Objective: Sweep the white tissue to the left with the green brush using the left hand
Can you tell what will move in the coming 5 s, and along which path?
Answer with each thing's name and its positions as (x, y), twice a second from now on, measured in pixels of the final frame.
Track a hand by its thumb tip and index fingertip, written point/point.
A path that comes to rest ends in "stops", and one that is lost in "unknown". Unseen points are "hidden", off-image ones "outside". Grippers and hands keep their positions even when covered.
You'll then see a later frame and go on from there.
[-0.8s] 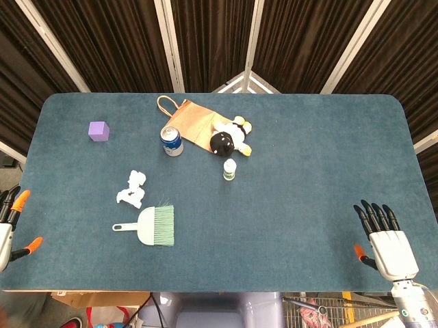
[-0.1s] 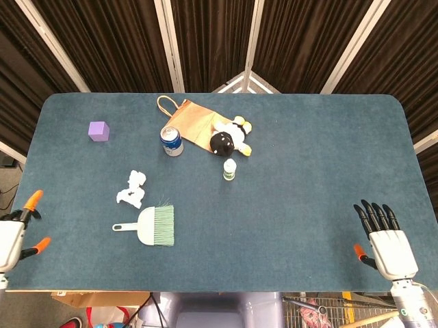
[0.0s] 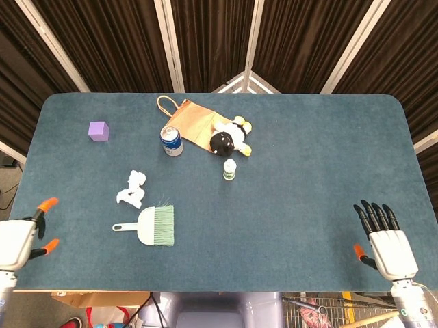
green hand brush: (152, 226) (152, 226) (152, 226) (152, 226) (154, 225) (161, 215) (161, 199) (111, 185) (86, 174) (103, 185) (61, 180)
larger crumpled white tissue: (136, 183) (136, 183) (136, 183) (136, 183) (136, 183) (136, 183) (135, 183) (125, 180) (100, 172) stops
smaller crumpled white tissue: (129, 198) (129, 198) (129, 198) (129, 198) (129, 198) hidden hidden hidden (102, 196) (100, 195) hidden
left robot hand: (58, 240)/(57, 199) (95, 238)/(96, 222) (119, 235)/(120, 220) (129, 233)/(131, 220) (131, 229)/(133, 218) (139, 216)/(140, 206) (139, 200)/(141, 190) (88, 189)/(89, 179) (60, 180)/(59, 170) (80, 190)/(79, 181) (62, 195)/(62, 185)

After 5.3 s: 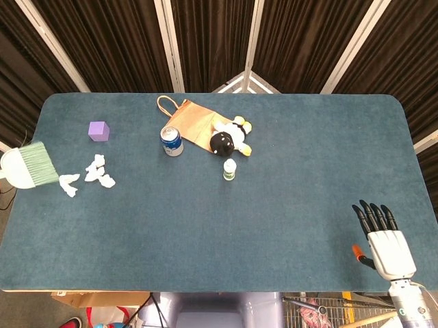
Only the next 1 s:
green hand brush: (25, 167) (96, 202) (137, 236)
left robot hand: outside (70, 209)/(69, 197) (97, 243)/(98, 197)

